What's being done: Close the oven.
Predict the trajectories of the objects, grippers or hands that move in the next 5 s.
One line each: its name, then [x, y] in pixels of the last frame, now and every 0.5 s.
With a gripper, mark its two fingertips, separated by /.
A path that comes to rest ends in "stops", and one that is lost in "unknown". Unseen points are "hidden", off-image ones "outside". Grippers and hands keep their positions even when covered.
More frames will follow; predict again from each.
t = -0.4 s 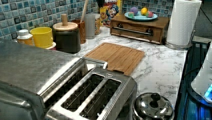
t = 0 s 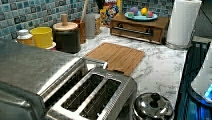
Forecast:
black robot gripper: [99, 9]/[102, 8] [95, 18]/[98, 16] [91, 27]/[94, 25] [90, 31]/[93, 28] [87, 38]/[90, 34] [84, 52]/[88, 48] [87, 59]/[91, 55] [82, 56]/[86, 51] [79, 57]/[83, 51] [81, 59]/[82, 54] [84, 62]/[85, 56]

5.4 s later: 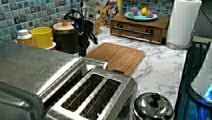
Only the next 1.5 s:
toaster oven door: [72, 68] [70, 65] [66, 61] [58, 59]
black robot gripper: [82, 62]/[83, 57] [81, 55]/[83, 50] [73, 48]/[76, 45] [55, 49]/[59, 46]

